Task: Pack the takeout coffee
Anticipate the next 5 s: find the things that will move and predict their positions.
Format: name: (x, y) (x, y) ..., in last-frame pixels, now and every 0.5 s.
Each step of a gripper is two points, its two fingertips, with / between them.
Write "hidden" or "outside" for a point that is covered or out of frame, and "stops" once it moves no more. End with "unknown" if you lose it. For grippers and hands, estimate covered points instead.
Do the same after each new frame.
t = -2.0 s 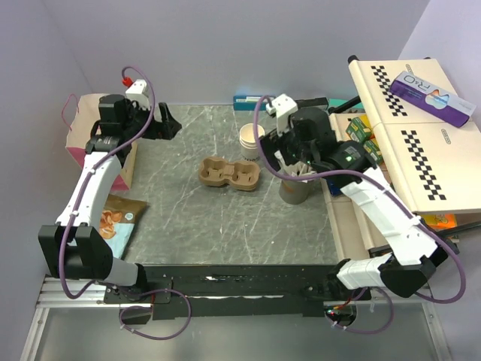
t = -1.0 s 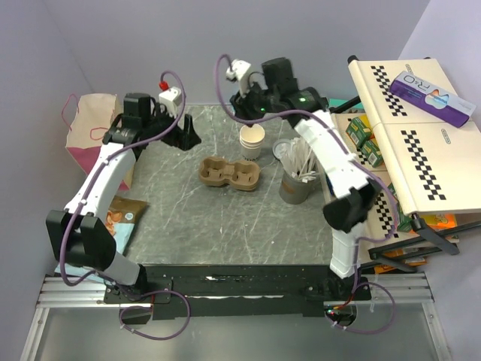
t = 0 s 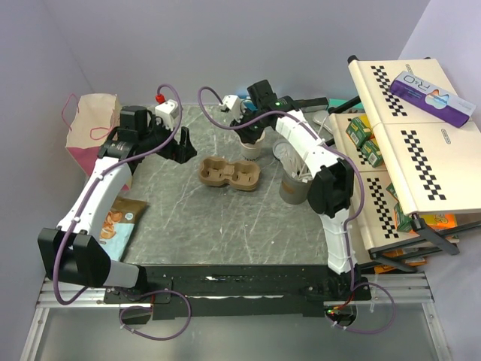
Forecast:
white paper cup: (252, 139) (252, 139) (252, 139) (252, 139) (252, 139) (253, 138) (249, 135) (242, 129) (236, 135) stops
stack of white paper cups: (251, 144) (251, 144) (251, 144) (251, 144) (251, 144) (253, 142) (248, 139) (240, 133) (234, 139) stops
robot's left gripper: (178, 143)/(196, 153) (178, 144)/(197, 153) (178, 145)/(197, 153) (178, 146)/(197, 155) (178, 146)/(197, 155) (179, 145)/(197, 154) (185, 153)/(202, 157) (205, 148)/(217, 144) (215, 139)/(223, 133) (219, 142)/(227, 135) (220, 138)/(229, 132)
robot's right gripper: (243, 142)/(246, 136) (246, 142)/(248, 137) (249, 142)/(251, 138) (249, 142)/(251, 139) (251, 145)/(252, 142) (251, 142)/(251, 142) (246, 136)/(246, 136) (238, 131)/(238, 131) (234, 134)/(234, 134) stops

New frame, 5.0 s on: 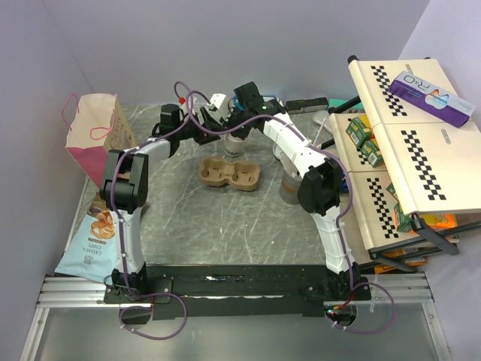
white paper cup: (235, 136) (235, 132) (233, 124) (231, 131) (229, 179) (225, 196) (221, 202) stops
robot's left gripper: (220, 138)/(229, 132) (218, 143)/(228, 136) (219, 138)/(229, 131) (195, 122)/(207, 116) (180, 120)/(195, 122) (171, 124)/(189, 130) (171, 128)/(189, 133) (176, 127)/(193, 132) (200, 134)/(214, 141) stops
robot's right gripper: (232, 135)/(232, 135) (230, 133)/(230, 133) (230, 123)/(230, 123) (232, 135)/(232, 135) (235, 199)/(235, 199) (222, 208)/(222, 208) (224, 214)/(222, 208) (226, 179)/(226, 172) (263, 165)/(265, 161) (289, 197)/(291, 192) (295, 189)/(297, 184)

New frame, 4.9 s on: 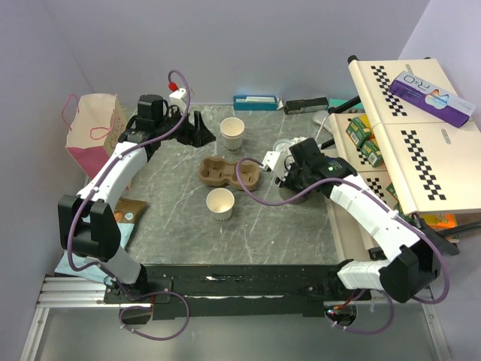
grey holder of wrapped straws: (298, 175) (298, 175) (298, 175) (298, 175) (298, 175) (296, 169) (279, 152) (266, 141) (260, 139) stops
robot's right gripper: (295, 190)/(297, 185) (297, 186)/(298, 184) (293, 186)/(293, 186) (293, 176)/(295, 172) (295, 183)/(297, 176) (292, 181)/(292, 181) (276, 164)/(276, 164) (260, 147)/(260, 147) (257, 145)/(259, 140) (265, 141)/(267, 135) (286, 173)/(289, 162)

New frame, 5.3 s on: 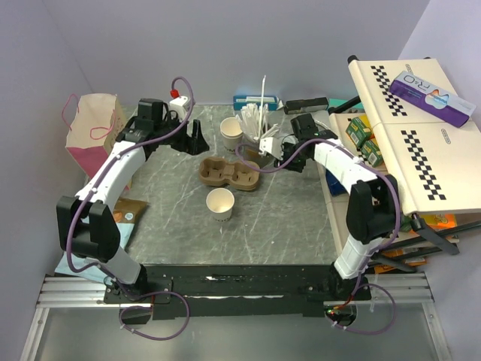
grey holder of wrapped straws: (257, 138) (257, 136) (255, 132) (254, 128) (255, 128) (254, 126) (253, 125) stops
robot's right gripper: (289, 170)/(289, 160) (288, 163)/(287, 155) (273, 160)/(272, 154) (281, 161)/(280, 155) (286, 158)/(285, 152) (286, 153)/(285, 148) (286, 153)/(285, 145) (285, 152)/(284, 146) stops

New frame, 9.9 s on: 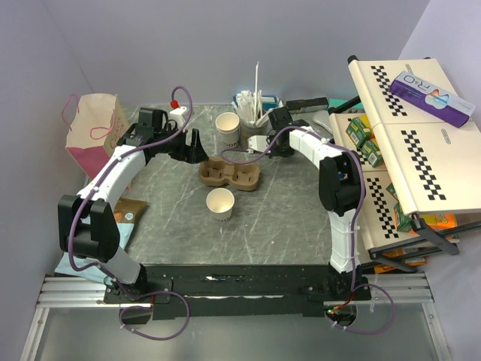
robot's right gripper: (287, 152)/(286, 150) (287, 151)/(287, 150) (287, 153)/(287, 152) (287, 151)/(287, 151) (288, 152)/(288, 151) (288, 157)/(288, 156) (288, 156)/(288, 156) (289, 157)/(288, 151) (288, 154)/(286, 149) (286, 146)/(284, 140) (285, 152)/(284, 147)

